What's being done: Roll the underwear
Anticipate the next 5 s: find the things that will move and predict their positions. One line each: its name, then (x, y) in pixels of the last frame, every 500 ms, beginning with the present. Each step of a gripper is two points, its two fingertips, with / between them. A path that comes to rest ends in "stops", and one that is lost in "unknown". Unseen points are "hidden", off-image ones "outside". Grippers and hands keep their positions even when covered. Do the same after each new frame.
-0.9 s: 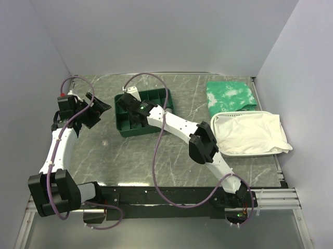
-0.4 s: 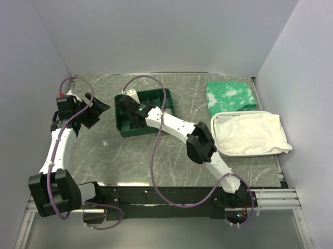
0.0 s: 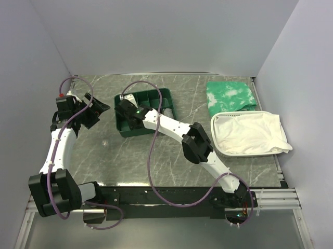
robot's right gripper: (134, 126)/(138, 125) (134, 129)/(137, 128) (136, 128)/(139, 127) (136, 129)/(141, 128) (132, 126)/(143, 122) (138, 118)/(138, 118) (137, 121)/(137, 121) (134, 120)/(134, 120) (135, 120)/(135, 120) (135, 117)/(136, 117) (137, 122)/(138, 122)

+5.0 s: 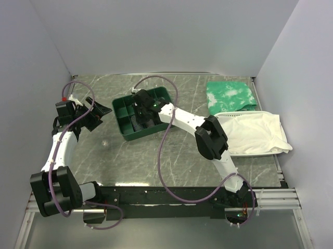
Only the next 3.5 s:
green divided organizer tray: (145, 113) (145, 113) (145, 113) (145, 113) (145, 113) (144, 112) (143, 105) (143, 104)
dark striped rolled underwear: (137, 123) (137, 123) (137, 123) (137, 123) (137, 123) (136, 121) (132, 110) (132, 110)
gray rolled underwear: (148, 120) (148, 120) (148, 120) (148, 120) (148, 120) hidden hidden (143, 109)
robot's left gripper: (102, 121)/(110, 109) (102, 120)/(110, 109) (101, 120)/(110, 109) (101, 121)/(110, 110) (103, 121)/(112, 110) (108, 121)/(119, 112) (111, 121)/(122, 112) (112, 118)/(126, 111)
robot's right gripper: (137, 122)/(138, 122) (134, 124)/(134, 124) (135, 128)/(136, 128) (139, 120)/(140, 120) (150, 137)/(151, 137) (142, 132)/(143, 131) (140, 125)/(145, 123) (158, 125)/(174, 120)

